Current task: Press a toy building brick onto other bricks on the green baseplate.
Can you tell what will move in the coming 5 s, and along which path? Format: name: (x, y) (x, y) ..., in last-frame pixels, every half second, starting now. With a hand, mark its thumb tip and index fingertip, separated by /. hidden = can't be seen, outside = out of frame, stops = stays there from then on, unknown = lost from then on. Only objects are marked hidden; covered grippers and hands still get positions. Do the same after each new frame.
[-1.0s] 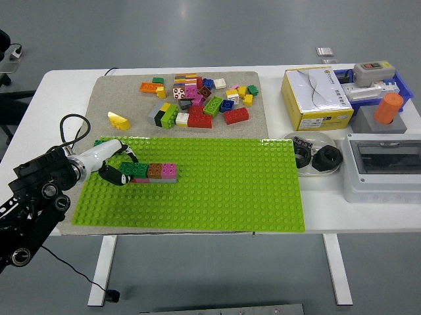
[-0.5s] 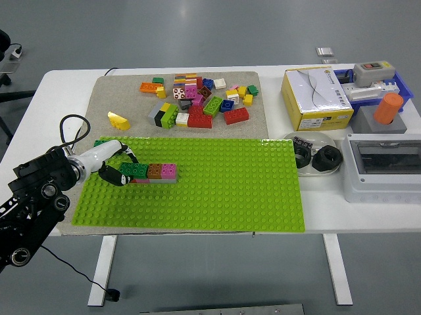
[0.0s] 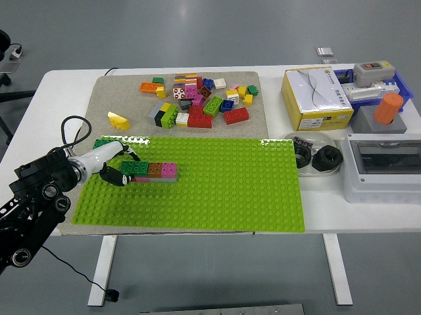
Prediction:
white and black robot hand: (134, 177)/(139, 161) (130, 179)/(136, 161) (124, 180)/(132, 150) (123, 186)/(131, 153) (126, 192)/(133, 164) (129, 195)/(134, 169) (130, 196)/(135, 171) (128, 195)/(133, 172) (131, 181)/(134, 159) (109, 141)/(112, 129) (105, 120)/(111, 113)

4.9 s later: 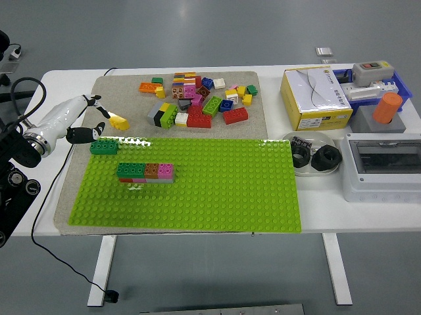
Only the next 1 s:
white and black robot hand: (104, 123)/(109, 117) (111, 106)/(116, 97) (103, 116)/(109, 107)

